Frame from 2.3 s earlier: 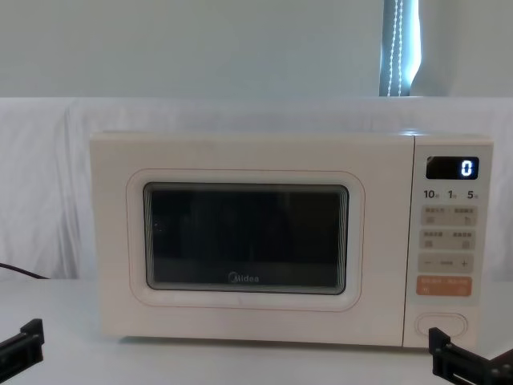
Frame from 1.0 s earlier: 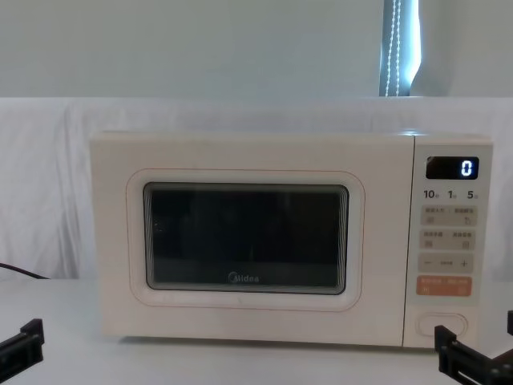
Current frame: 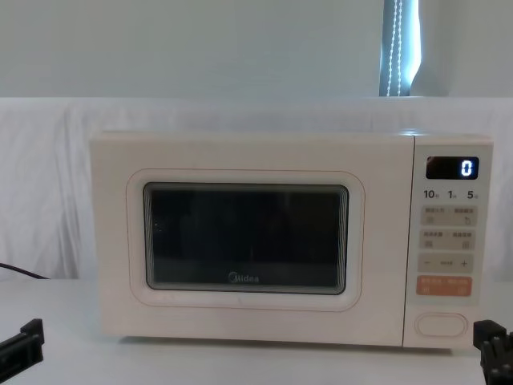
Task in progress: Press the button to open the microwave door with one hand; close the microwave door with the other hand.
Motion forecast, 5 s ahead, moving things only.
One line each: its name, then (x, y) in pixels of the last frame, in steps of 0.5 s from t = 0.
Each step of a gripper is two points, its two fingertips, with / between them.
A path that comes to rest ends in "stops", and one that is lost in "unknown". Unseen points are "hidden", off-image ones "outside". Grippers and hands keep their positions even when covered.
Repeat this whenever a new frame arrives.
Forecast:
right black gripper: (479, 328)/(489, 326) (479, 318)/(489, 315) (479, 309)/(488, 307) (469, 308)/(478, 306) (455, 308)/(464, 307) (453, 315)/(461, 313) (447, 320)/(455, 318) (440, 322)/(448, 320) (442, 323)/(450, 321) (442, 323)/(450, 321) (438, 321)/(446, 319)

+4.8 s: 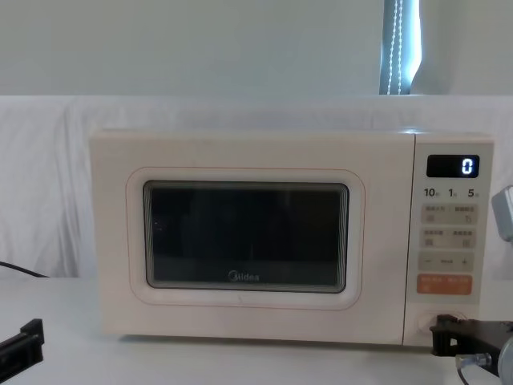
cream microwave door with dark window: (251, 238) (251, 238) (251, 238) (222, 249) (173, 267) (128, 273) (111, 275) stops
right black gripper: (440, 322)/(447, 320) (436, 320)/(443, 318) (435, 320)/(442, 318) (436, 320)/(443, 318) (439, 319)/(446, 317) (438, 313)/(445, 311) (446, 309)/(454, 307) (483, 301)/(491, 299) outside outside outside

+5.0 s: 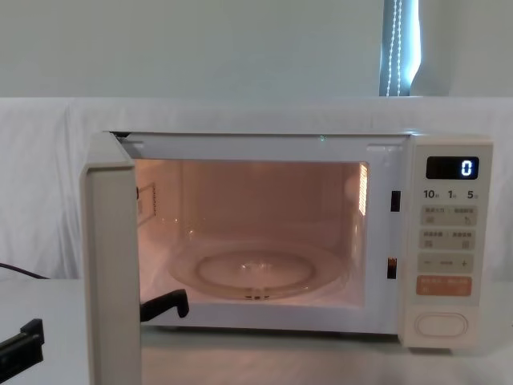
left black gripper: (37, 325)/(0, 314) (37, 325)/(0, 314) (32, 324)/(0, 315) (13, 324)/(0, 318) outside outside outside outside outside outside (26, 173)/(22, 171)

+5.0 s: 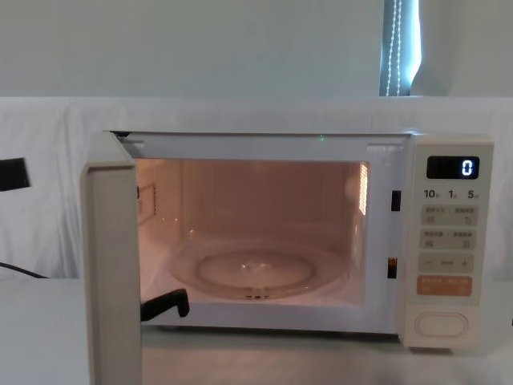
cream microwave door with dark window: (111, 276) (111, 276) (162, 272) (212, 268) (237, 262) (249, 256) (255, 250) (256, 245) (255, 242) stops
left black gripper: (26, 173)/(22, 171) (90, 178)/(85, 176) (134, 168)/(129, 165) (179, 157)/(174, 155) (212, 159)/(207, 156) (229, 160)/(224, 157) (237, 162)/(232, 160) (242, 170)/(236, 168) (247, 164)/(242, 161) (256, 161)/(250, 159) (256, 163)/(250, 160)

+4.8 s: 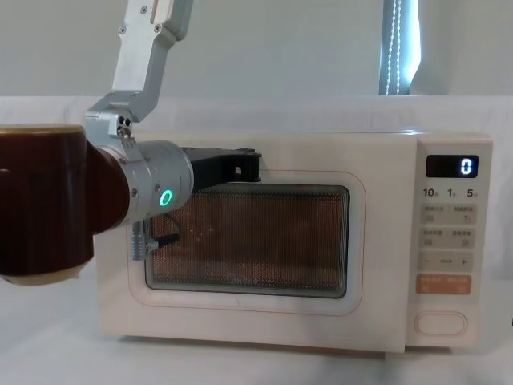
left black gripper: (256, 161)/(250, 159) (256, 164)/(250, 162) (252, 165)/(246, 163) (247, 144)/(241, 142) (241, 118)/(236, 116) (213, 116)/(209, 113) (160, 146)/(155, 143) (87, 200)/(82, 197) (10, 258)/(6, 255) (21, 301)/(15, 298) (25, 316)/(20, 313)

